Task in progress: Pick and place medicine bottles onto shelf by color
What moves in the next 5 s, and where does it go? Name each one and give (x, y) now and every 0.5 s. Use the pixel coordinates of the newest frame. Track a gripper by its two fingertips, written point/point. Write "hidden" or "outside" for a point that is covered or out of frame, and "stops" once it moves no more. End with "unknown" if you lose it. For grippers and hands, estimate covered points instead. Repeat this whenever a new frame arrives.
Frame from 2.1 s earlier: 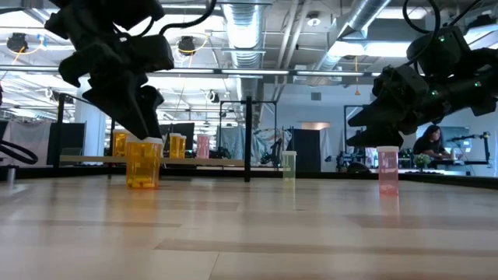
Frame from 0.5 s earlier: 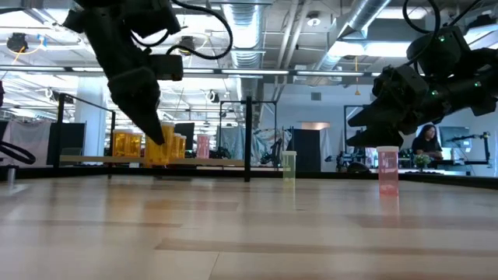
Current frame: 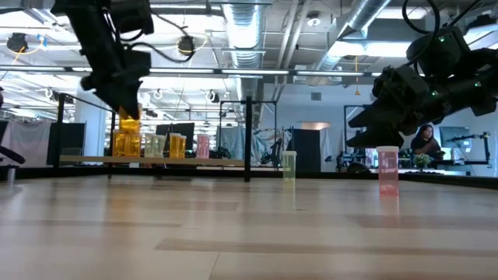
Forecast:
large orange pill bottle: (130, 121) (114, 126) (110, 131) (107, 140) stops
robot's left gripper: (128, 119)/(136, 119) (108, 126)/(121, 128) (104, 132)/(119, 133) (101, 140)/(117, 142) (100, 139)/(117, 141) (101, 139)/(120, 141) (101, 133)/(123, 136) (123, 107)/(142, 109) (198, 68)/(204, 59) (252, 72)/(256, 64) (290, 127)/(294, 130)
robot's right gripper: (348, 123)/(346, 144) (349, 127)/(347, 147) (349, 127)/(347, 147) (349, 127)/(347, 147) (350, 128)/(348, 148) (351, 131)/(349, 150) (351, 131)/(349, 150) (351, 131)/(349, 150) (351, 131)/(349, 150) (351, 131)/(350, 151) (353, 136)/(352, 155)

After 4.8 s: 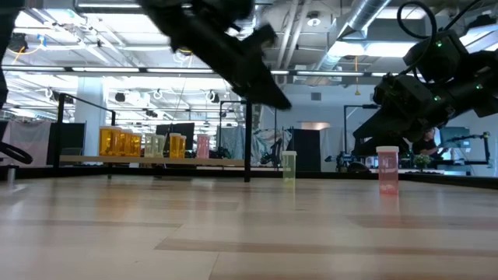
green pill bottle: (289, 166) (289, 166) (289, 166) (289, 166) (289, 166) (289, 166) (289, 166) (289, 166) (289, 160) (272, 126) (265, 108)
wooden shelf with black frame: (158, 151) (158, 151) (158, 151) (158, 151) (158, 151) (158, 151) (158, 151) (158, 151) (158, 151) (156, 148) (154, 140)
robot's left gripper: (285, 108)/(289, 107) (295, 136)/(300, 138) (293, 139)/(295, 144) (297, 143)/(297, 148) (297, 153)/(297, 160) (290, 157)/(291, 162) (290, 158)/(290, 162) (292, 159)/(292, 161) (293, 152)/(293, 152) (269, 117)/(268, 114) (258, 100)/(256, 99)
robot's right gripper: (352, 134)/(351, 154) (354, 138)/(353, 157) (355, 139)/(354, 158) (356, 142)/(355, 160) (360, 148)/(359, 166) (360, 149)/(359, 166) (360, 149)/(359, 166) (360, 149)/(359, 166) (360, 149)/(359, 166) (362, 152)/(362, 169) (363, 153)/(362, 170)

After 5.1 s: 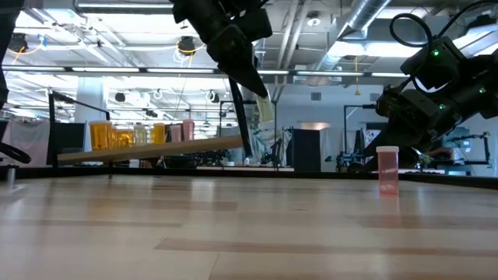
green pill bottle: (264, 104) (273, 116) (279, 130) (280, 135) (282, 128) (285, 103) (227, 95) (163, 130) (146, 144) stops
wooden shelf with black frame: (153, 138) (156, 145) (157, 150) stops
robot's left gripper: (259, 105)/(258, 103) (267, 114)/(266, 113) (272, 127)/(271, 126) (276, 137)/(275, 136) (285, 122)/(283, 120) (287, 96)/(285, 94) (231, 85)/(229, 81) (166, 118)/(167, 119) (144, 140)/(148, 142) (141, 138)/(145, 140) (137, 135)/(142, 136)

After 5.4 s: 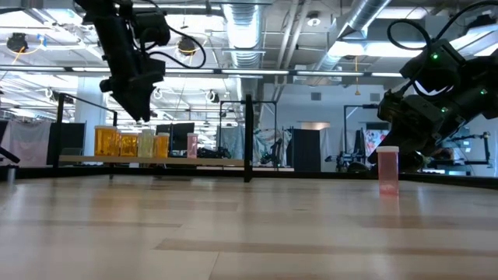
green pill bottle: (146, 143) (146, 143) (146, 143) (148, 143) (144, 143) (139, 143) (137, 143) stops
robot's left gripper: (138, 121)/(146, 122) (149, 126)/(158, 127) (147, 132)/(156, 134) (150, 135)/(156, 136) (143, 136)/(148, 137) (134, 136)/(139, 138) (132, 136)/(138, 139) (142, 115)/(151, 117) (166, 107)/(175, 108) (174, 117)/(181, 119) (181, 119)/(186, 118)

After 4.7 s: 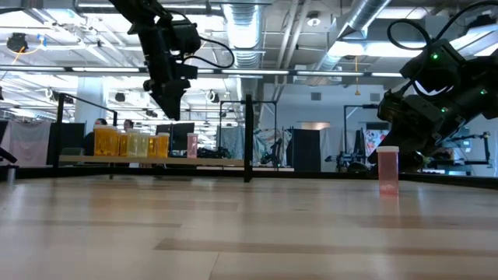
robot's left gripper: (171, 118)/(176, 121) (200, 113)/(204, 110) (230, 95)/(230, 90) (294, 89)/(289, 82) (322, 75)/(315, 66) (319, 80)/(314, 68) (316, 88)/(314, 79) (296, 71)/(297, 63) (271, 94)/(274, 89) (267, 96)/(271, 94) (265, 97)/(269, 96)
robot's right gripper: (367, 160)/(367, 175) (367, 160)/(367, 175) (367, 160)/(367, 176) (368, 160)/(367, 176) (367, 160)/(367, 176) (362, 160)/(365, 175) (328, 78)/(327, 104) (301, 16)/(298, 50) (369, 24)/(382, 70) outside outside

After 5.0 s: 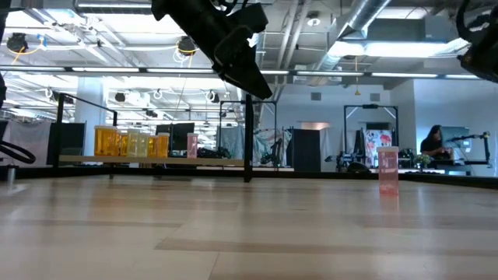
small orange pill bottle: hidden hidden hidden hidden hidden hidden (371, 149) (314, 135) (255, 130) (248, 151) (242, 167)
robot's left gripper: (265, 97)/(269, 96) (260, 102)/(263, 102) (257, 105)/(260, 104) (253, 108)/(255, 107) (252, 108)/(254, 109) (239, 115)/(240, 118) (196, 78)/(196, 80) (171, 54)/(171, 53) (148, 81)/(152, 82) (143, 81)/(148, 81) (144, 79)/(149, 80)
robot's right gripper: outside outside outside outside outside outside (492, 153)/outside (300, 114)/(307, 127) (248, 134)/(253, 141) (235, 164)/(241, 168) (253, 170)/(259, 172)

